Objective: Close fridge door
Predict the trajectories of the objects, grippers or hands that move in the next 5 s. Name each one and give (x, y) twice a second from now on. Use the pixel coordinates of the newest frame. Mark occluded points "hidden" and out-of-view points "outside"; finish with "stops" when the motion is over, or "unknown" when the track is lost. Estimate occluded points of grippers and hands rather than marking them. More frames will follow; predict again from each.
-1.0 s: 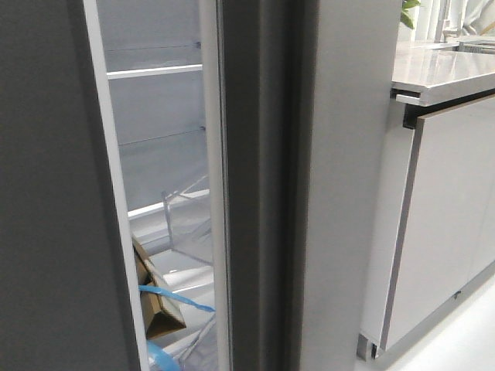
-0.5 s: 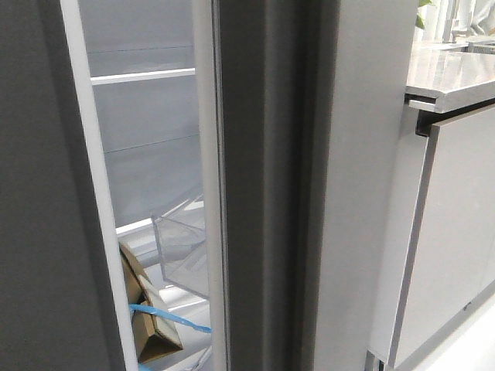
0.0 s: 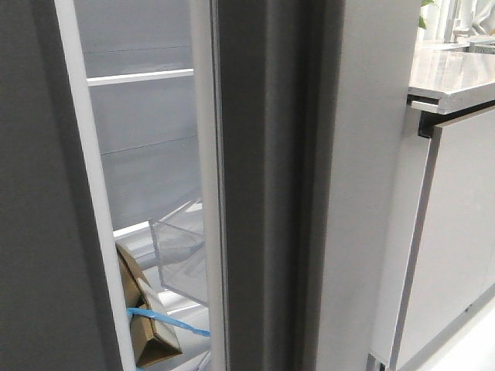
gray fridge door: (299, 179) (299, 179) (299, 179) (299, 179) (299, 179) (281, 177) (263, 176) (243, 176) (236, 176) stops

